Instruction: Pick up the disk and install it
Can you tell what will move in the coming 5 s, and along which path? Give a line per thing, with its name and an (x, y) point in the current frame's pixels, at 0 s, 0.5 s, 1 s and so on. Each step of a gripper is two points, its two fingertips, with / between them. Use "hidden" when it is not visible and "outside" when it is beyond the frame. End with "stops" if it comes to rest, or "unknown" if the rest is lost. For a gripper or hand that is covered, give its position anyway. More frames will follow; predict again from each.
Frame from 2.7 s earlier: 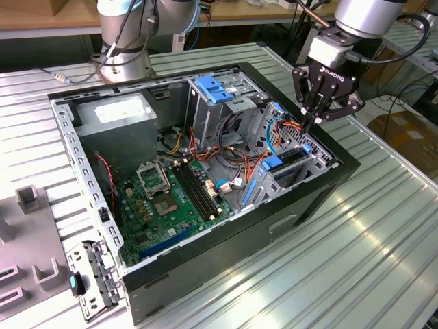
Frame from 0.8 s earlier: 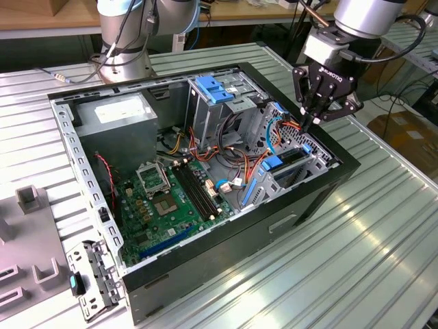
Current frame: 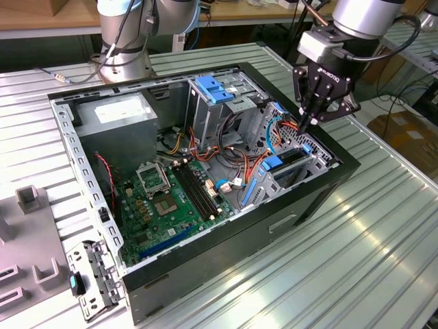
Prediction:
red and orange power cable with black connector: (287, 126) (287, 127) (286, 127) (286, 127) (286, 127) (285, 129) (285, 132) (284, 135) (283, 138) stops
gripper: (303, 127)/(305, 129) (301, 128)/(303, 130) (300, 128)/(303, 130) (300, 128)/(303, 130) (300, 128)/(303, 130) (298, 131)/(301, 134) (298, 137)/(300, 140) (295, 140)/(298, 142) stops

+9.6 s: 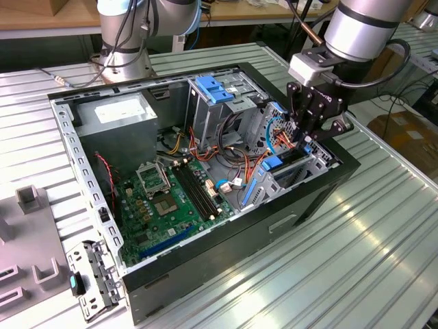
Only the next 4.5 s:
gripper: (297, 141)/(302, 146) (299, 143)/(299, 144) (299, 143)/(299, 144) (299, 143)/(299, 143) (299, 143)/(299, 143) (299, 143)/(300, 143) (298, 143)/(298, 144) (295, 145)/(296, 145) (292, 146)/(293, 146) (292, 146)/(292, 146)

